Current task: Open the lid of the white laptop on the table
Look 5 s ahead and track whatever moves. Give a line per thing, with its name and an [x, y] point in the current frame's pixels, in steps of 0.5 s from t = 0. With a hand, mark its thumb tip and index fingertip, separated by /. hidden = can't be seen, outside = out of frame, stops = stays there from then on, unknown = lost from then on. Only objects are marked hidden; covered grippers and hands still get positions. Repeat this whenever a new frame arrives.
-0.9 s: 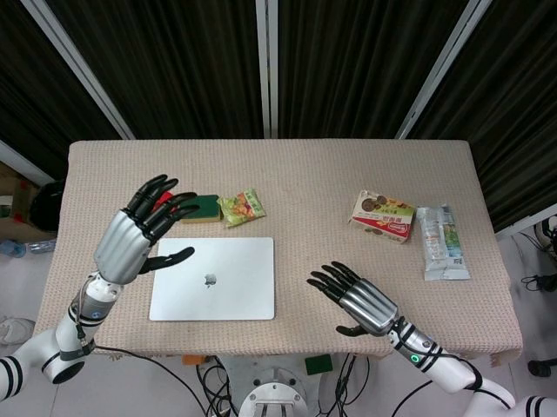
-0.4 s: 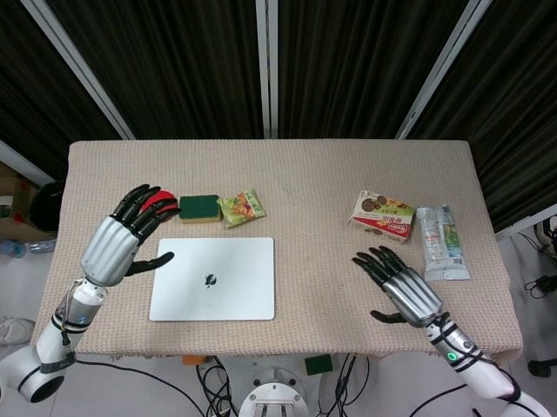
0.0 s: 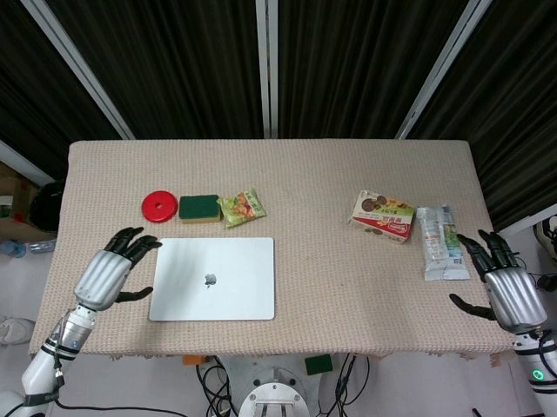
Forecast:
white laptop: [213, 278] [213, 278] [213, 278] [213, 278] [214, 273] [213, 265] [211, 254] [210, 245] stops
green and yellow sponge: [199, 208] [199, 208] [199, 208] [199, 208] [199, 208] [199, 208] [199, 202] [199, 197] stops
green snack packet: [241, 208] [241, 208] [241, 208] [241, 208] [241, 208] [242, 207] [241, 200] [240, 195] stops
left robot hand: [151, 289]/[161, 244] [209, 318]/[231, 281] [215, 324]/[239, 289] [214, 323]/[235, 287] [214, 317]/[233, 285] [213, 307]/[230, 279] [210, 290]/[224, 264] [208, 274]/[220, 247] [208, 267]/[219, 238] stops
right robot hand: [451, 296]/[458, 235] [445, 282]/[453, 222] [444, 283]/[452, 223] [442, 284]/[450, 224] [441, 284]/[449, 224] [440, 285]/[448, 225] [427, 288]/[426, 236] [396, 293]/[377, 257] [346, 296]/[318, 270] [305, 295]/[277, 273] [292, 294]/[263, 274]

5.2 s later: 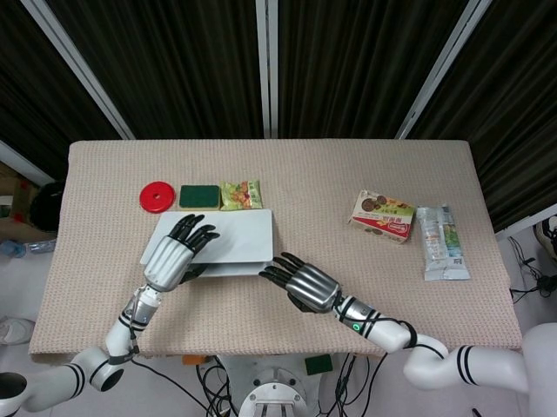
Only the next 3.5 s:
white laptop: [210, 242] [210, 243] [210, 245] [210, 242] [208, 226] [207, 218] stops
left robot hand: [208, 263]/[218, 235] [207, 260]/[218, 230] [204, 248]/[215, 215] [196, 211]/[203, 181] [176, 180]/[189, 143] [161, 163]/[169, 125] [150, 183]/[156, 152] [91, 242]/[86, 199]
right robot hand: [289, 294]/[259, 274] [285, 299]/[256, 280] [278, 298]/[252, 279] [274, 297]/[248, 279] [272, 295]/[247, 277] [274, 293]/[248, 275] [299, 288]/[275, 261] [382, 273]/[366, 228]

